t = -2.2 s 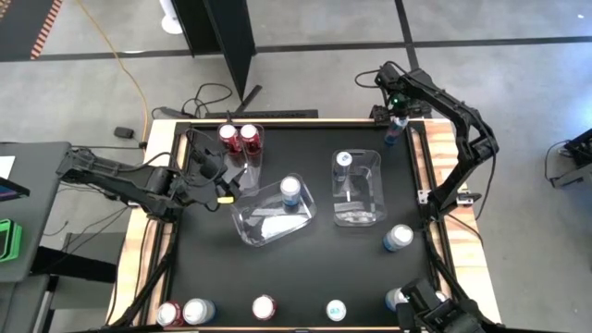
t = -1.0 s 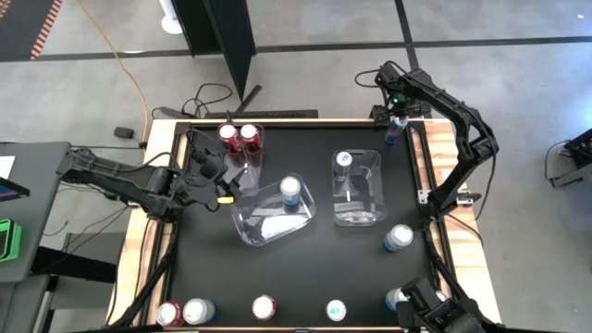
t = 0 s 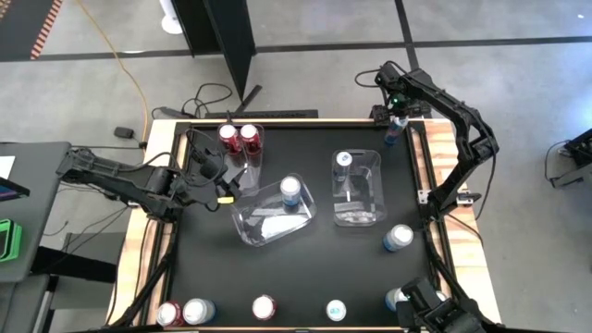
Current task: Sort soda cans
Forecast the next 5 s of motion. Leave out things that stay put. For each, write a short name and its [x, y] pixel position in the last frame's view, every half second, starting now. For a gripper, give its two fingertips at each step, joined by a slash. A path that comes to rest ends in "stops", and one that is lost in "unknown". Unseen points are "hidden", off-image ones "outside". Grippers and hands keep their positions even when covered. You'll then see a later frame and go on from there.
robot's right gripper: [388, 120]/[408, 117] [389, 120]/[408, 117] [389, 120]/[408, 117] [389, 120]/[408, 116] [389, 121]/[408, 117] [389, 121]/[407, 118] [388, 122]/[406, 119] [387, 121]/[405, 117] [386, 119]/[403, 115] [379, 108]/[397, 105] [386, 114]/[407, 114]

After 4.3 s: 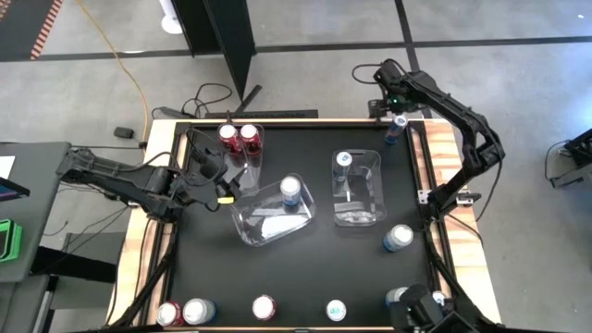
robot's left gripper: [232, 149]/[247, 167] [232, 141]/[247, 159] [244, 144]/[255, 165] [249, 148]/[257, 170] [253, 153]/[259, 175] stops
robot's right gripper: [383, 112]/[401, 109] [383, 109]/[401, 108] [385, 112]/[408, 115] [384, 116]/[407, 122] [387, 120]/[409, 126] [389, 119]/[411, 126] [390, 119]/[412, 126] [390, 124]/[411, 131] [389, 122]/[409, 130] [388, 123]/[408, 130] [390, 123]/[404, 128]

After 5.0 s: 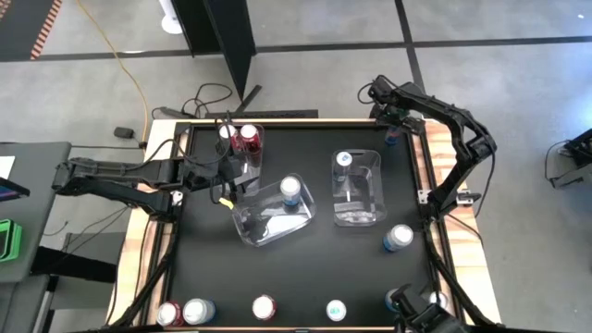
robot's left gripper: [253, 154]/[259, 176] [253, 154]/[259, 176] [253, 154]/[259, 176] [251, 146]/[259, 167] [247, 140]/[256, 160] [247, 141]/[256, 162] [248, 144]/[256, 165] stops
robot's right gripper: [390, 123]/[404, 128] [387, 124]/[400, 128] [381, 111]/[396, 112] [371, 136]/[385, 129] [362, 167]/[377, 160] [360, 163]/[375, 160] [358, 163]/[373, 163] [362, 162]/[377, 162] [358, 160]/[372, 160] stops

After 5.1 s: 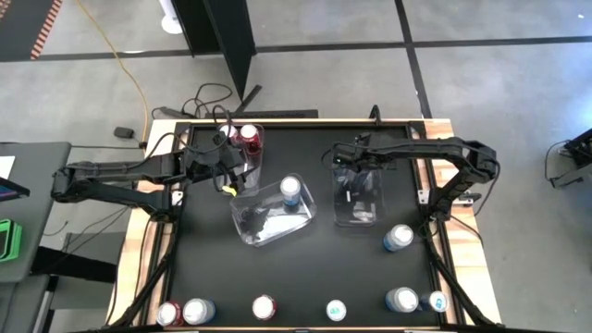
robot's left gripper: [250, 146]/[257, 167] [250, 146]/[257, 167] [250, 145]/[258, 166] [251, 143]/[260, 163] [251, 142]/[261, 161] [251, 142]/[261, 161] [254, 150]/[260, 171] [257, 164]/[261, 186] stops
robot's right gripper: [356, 160]/[375, 161] [356, 154]/[379, 154] [355, 154]/[377, 144] [386, 211]/[394, 188] [402, 239]/[408, 214] [404, 246]/[414, 222] [403, 247]/[413, 223] [402, 246]/[409, 221] [391, 249]/[398, 225] [393, 253]/[398, 236] [394, 257]/[398, 239]

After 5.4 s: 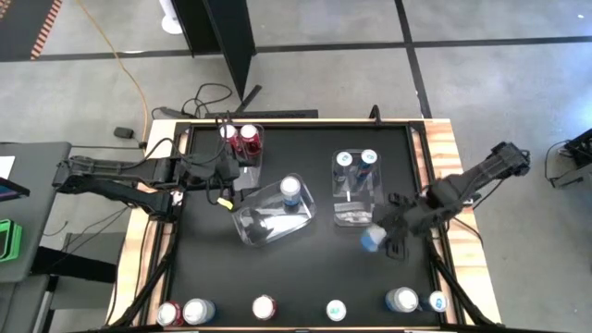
white and light blue can: [376, 237] [325, 210] hidden hidden hidden hidden hidden hidden [301, 214] stops
robot's right gripper: [377, 247]/[379, 227] [329, 219]/[326, 197] [300, 218]/[294, 197] [300, 215]/[295, 196] [303, 220]/[297, 202] [303, 223]/[297, 202] [303, 223]/[297, 202] [304, 222]/[297, 200] [299, 218]/[293, 194] [310, 200]/[311, 172] [340, 216]/[349, 187]

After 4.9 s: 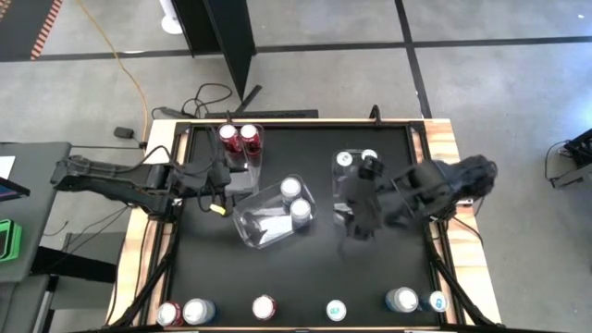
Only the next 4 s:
robot's left gripper: [249, 170]/[253, 193] [263, 180]/[266, 203] [273, 180]/[276, 203] [273, 179]/[276, 202] [272, 181]/[275, 204] stops
robot's right gripper: [335, 210]/[343, 180] [374, 271]/[384, 244] [407, 303]/[421, 279] [406, 316]/[416, 287] [407, 313]/[419, 286] [408, 310]/[420, 282] [402, 309]/[415, 283] [396, 309]/[409, 284] [385, 307]/[393, 288]

